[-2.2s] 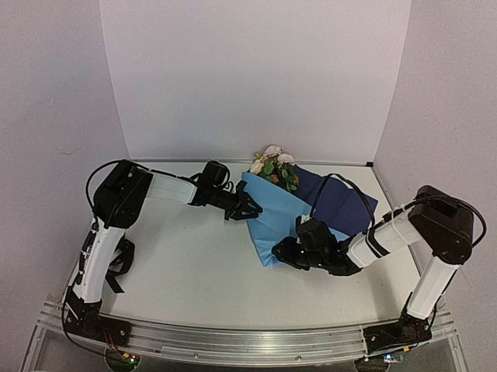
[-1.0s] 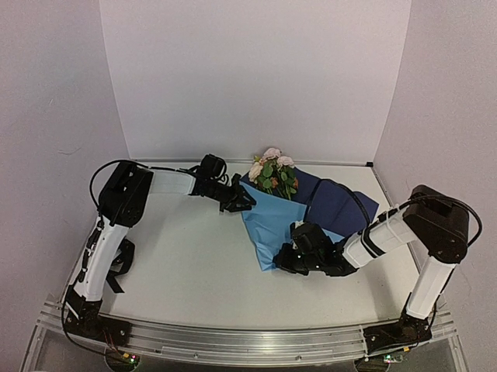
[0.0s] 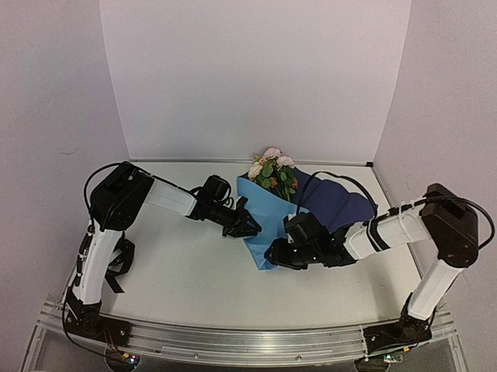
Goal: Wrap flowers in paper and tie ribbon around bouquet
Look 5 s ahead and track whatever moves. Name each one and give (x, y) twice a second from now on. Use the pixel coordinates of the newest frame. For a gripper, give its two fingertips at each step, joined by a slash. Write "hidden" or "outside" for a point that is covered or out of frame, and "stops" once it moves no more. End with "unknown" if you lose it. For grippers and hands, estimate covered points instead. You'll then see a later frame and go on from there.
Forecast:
right gripper: (265, 254)/(270, 261) (257, 260)/(261, 267) (257, 261)/(259, 268) (257, 263)/(259, 270) (259, 266)/(260, 274) (260, 272)/(261, 279) (260, 278)/(262, 286) (259, 274)/(264, 284) (257, 260)/(265, 272) (255, 253)/(259, 263) (263, 261)/(267, 272)

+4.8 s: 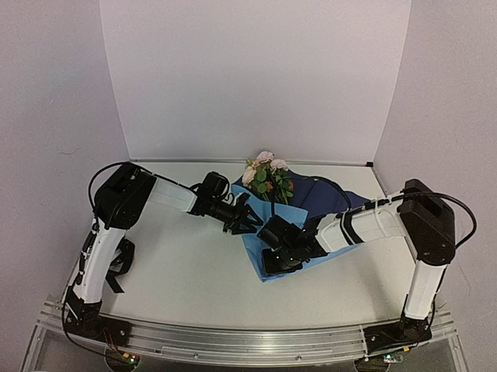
left gripper: (263, 223)/(257, 231) (255, 218)/(248, 226) (260, 243)/(256, 249) (257, 247)/(254, 253) (257, 247)/(254, 253) (254, 243)/(251, 249) (251, 238)/(248, 245) (248, 230)/(244, 237) (243, 221)/(240, 227) (239, 211)/(235, 217) (238, 211)/(235, 217)
right gripper: (263, 261)/(267, 272) (262, 261)/(266, 272) (262, 260)/(265, 271) (256, 256)/(259, 267) (250, 265)/(255, 277) (248, 268)/(253, 280) (245, 271)/(250, 284) (243, 273)/(249, 285) stops

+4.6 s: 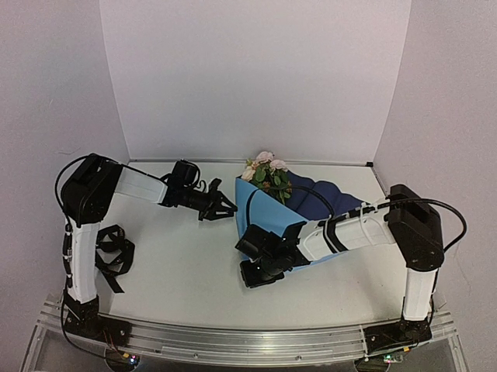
left gripper: (238, 208)/(234, 215) (239, 212)/(235, 218) (239, 209)/(236, 214) (239, 197)/(236, 203) (238, 190)/(235, 196) (237, 183)/(235, 189) (239, 180)/(236, 186) (256, 199)/(253, 206) (268, 220)/(264, 226) (269, 233)/(265, 239) (263, 239)/(259, 246)
right gripper: (241, 273)/(247, 285) (241, 273)/(246, 285) (240, 273)/(245, 285) (242, 270)/(247, 282) (246, 264)/(249, 275) (251, 258)/(252, 268) (260, 253)/(260, 262) (296, 247)/(301, 253) (320, 249)/(334, 262) (329, 248)/(347, 267) (329, 242)/(342, 260)

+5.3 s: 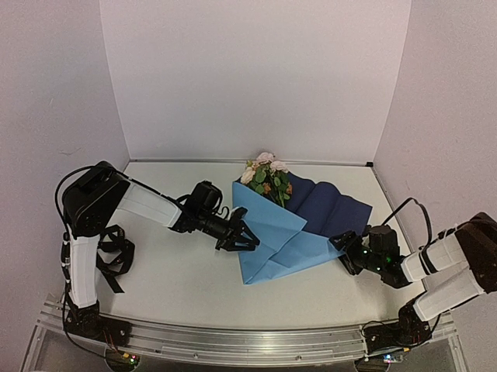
left gripper: (259, 243)/(256, 249) (262, 248)/(258, 254) (264, 253)/(260, 259) (266, 255)/(261, 261) (267, 255)/(262, 260) (268, 254)/(264, 260) (275, 254)/(270, 260) (284, 256)/(279, 261) (289, 259)/(285, 264) (297, 261)/(292, 267) (295, 261)/(291, 267)
right gripper: (329, 239)/(340, 257) (331, 239)/(340, 257) (332, 238)/(341, 256) (336, 235)/(344, 254) (338, 234)/(347, 252) (335, 239)/(343, 253) (334, 244)/(340, 252) (336, 245)/(339, 250) (335, 241)/(337, 246) (332, 242)/(335, 247) (330, 233)/(333, 238)

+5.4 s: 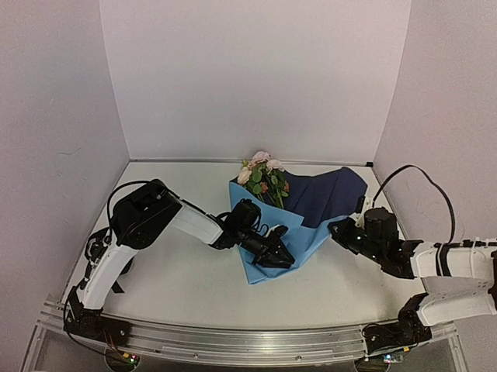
blue wrapping paper: (290, 219) (284, 217) (283, 219) (281, 218) (279, 217) (275, 216) (269, 216) (262, 214) (251, 207) (246, 210) (246, 216)
left gripper: (294, 261)/(290, 267) (293, 258)/(289, 264) (292, 255)/(288, 261) (291, 253)/(288, 259) (292, 252)/(288, 258) (285, 245)/(283, 251) (266, 225)/(265, 230) (249, 221)/(248, 227) (237, 245)/(235, 250) (232, 248)/(229, 253) (224, 237)/(222, 242)
right gripper: (328, 225)/(331, 231) (316, 224)/(318, 232) (319, 228)/(318, 237) (316, 229)/(314, 238) (308, 227)/(308, 237) (298, 226)/(298, 236) (280, 227)/(280, 236) (265, 227)/(265, 236) (247, 226)/(247, 235) (232, 231)/(233, 239) (221, 238)/(224, 244)

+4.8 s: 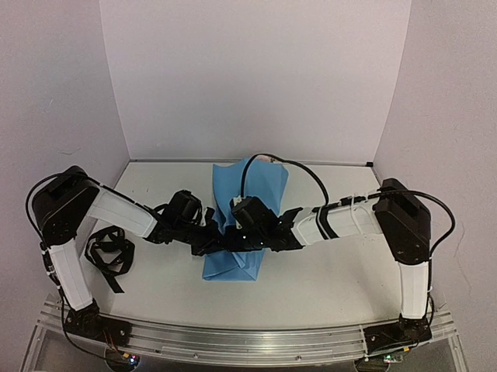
blue wrapping paper: (244, 215) (252, 219) (264, 226) (272, 232) (272, 232) (272, 232) (271, 230) (267, 229) (259, 229) (252, 229) (247, 229)
left gripper: (231, 243)/(228, 248) (219, 226)/(216, 230) (222, 216)/(217, 220) (219, 235)/(215, 240) (233, 253)/(229, 257) stops
right gripper: (223, 238)/(224, 244) (218, 240)/(223, 247) (221, 246)/(228, 254) (237, 242)/(245, 251) (272, 240)/(279, 251) (291, 263)/(295, 273) (289, 252)/(290, 261) (279, 245)/(279, 254) (260, 244)/(260, 252) (240, 243)/(241, 251) (228, 243)/(229, 250)

